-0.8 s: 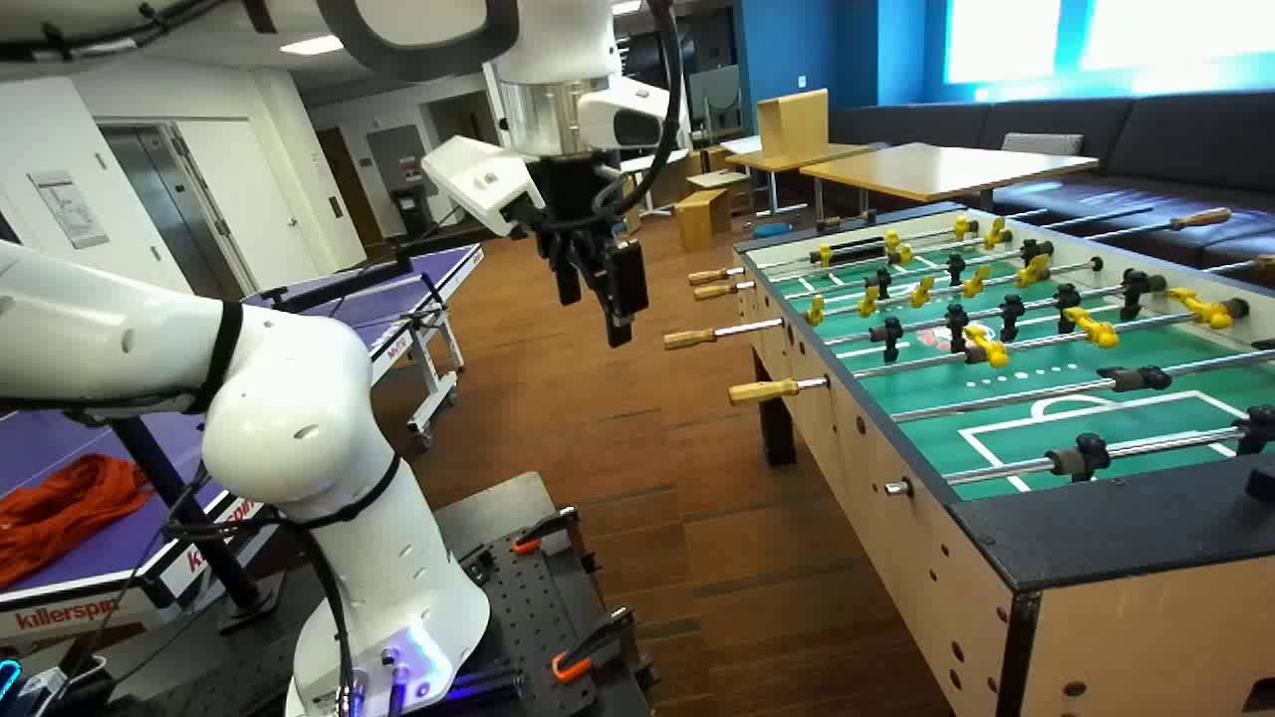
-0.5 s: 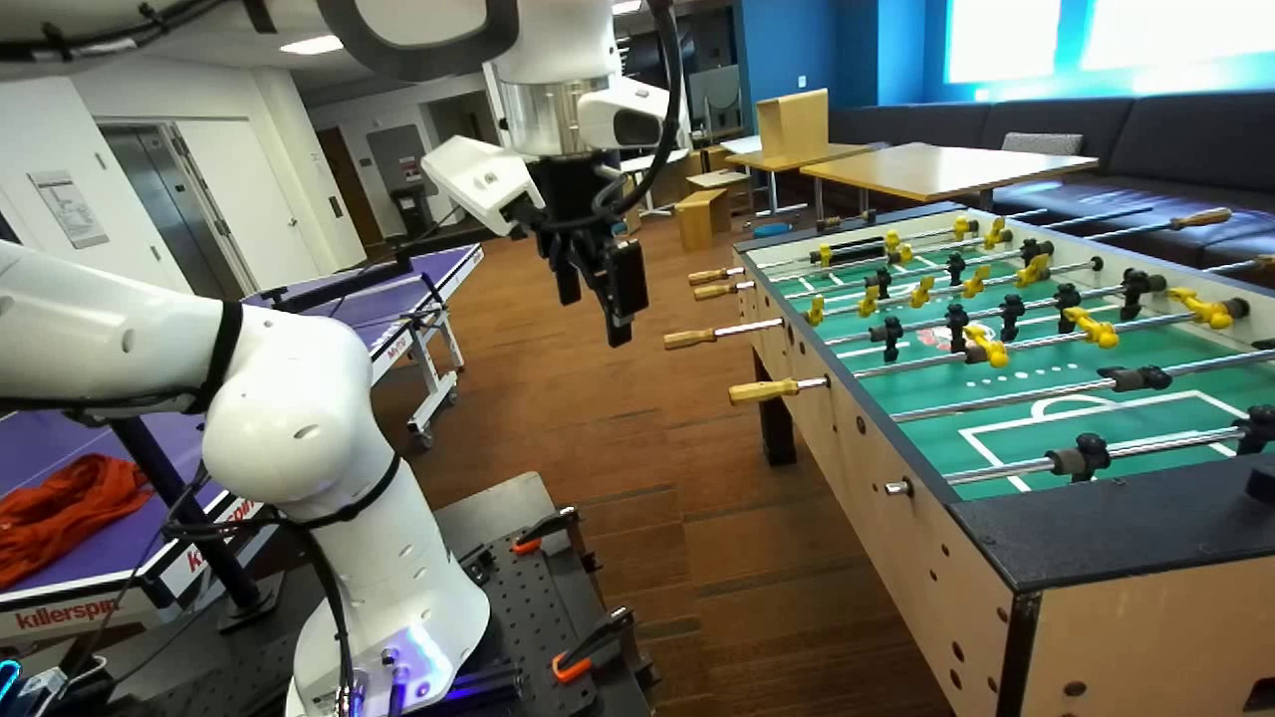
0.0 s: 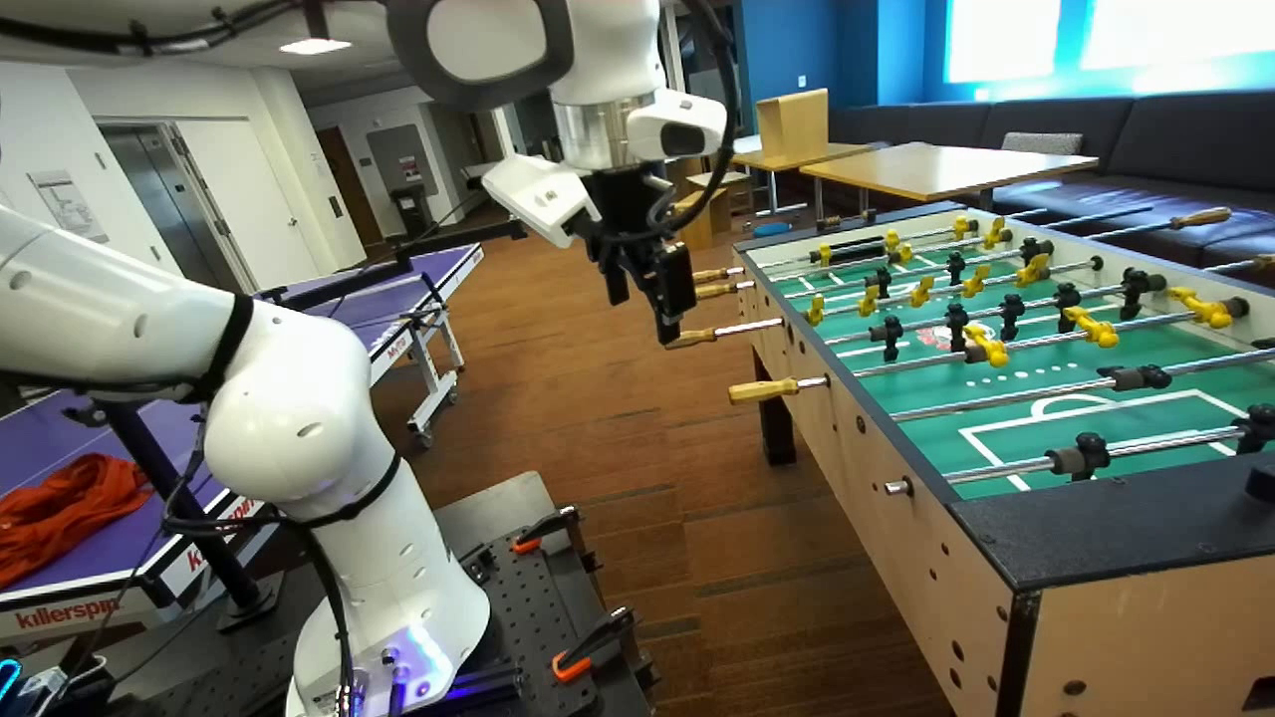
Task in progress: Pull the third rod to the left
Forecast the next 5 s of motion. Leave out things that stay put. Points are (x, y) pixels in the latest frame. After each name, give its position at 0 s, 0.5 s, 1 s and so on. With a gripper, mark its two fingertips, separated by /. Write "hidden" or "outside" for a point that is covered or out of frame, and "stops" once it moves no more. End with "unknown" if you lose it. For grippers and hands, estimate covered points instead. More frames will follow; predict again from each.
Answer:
foosball rod with yellow players and wooden handle: (1016, 345) (1016, 345) (1016, 345) (1016, 345) (1016, 345) (1016, 345) (1016, 345) (1016, 345) (1011, 346) (1002, 347) (988, 350)
gripper: (669, 337)/(621, 302) (743, 357)/(700, 327) (770, 374)/(735, 345) (781, 380)/(749, 352) (788, 381)/(758, 352) (786, 397)/(763, 365) (786, 402)/(768, 375) (782, 395)/(775, 383) (780, 395)/(773, 383) (770, 397)/(764, 386) (745, 402)/(739, 390)

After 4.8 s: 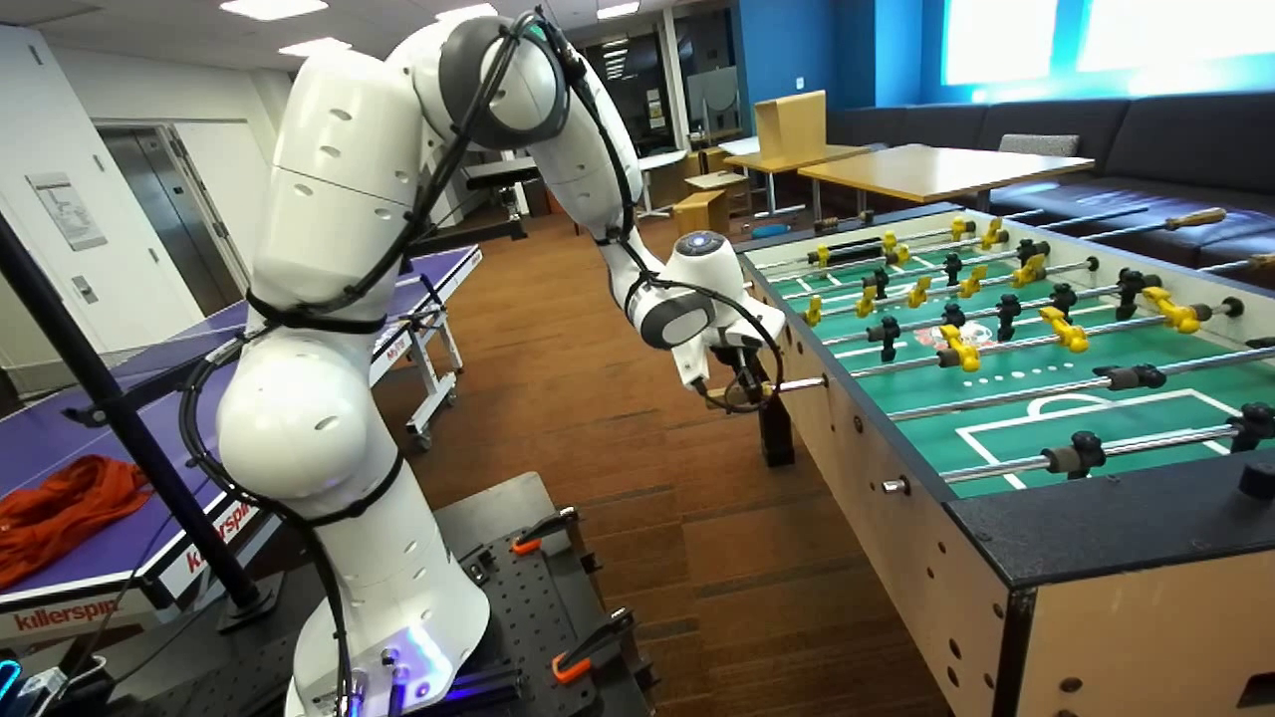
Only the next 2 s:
foosball rod with yellow players and wooden handle: (996, 349) (977, 352) (959, 355) (943, 358) (928, 363)
gripper: (757, 400)/(751, 388) (729, 405)/(724, 393) (708, 409)/(703, 397) (683, 417)/(677, 400) (645, 420)/(634, 386)

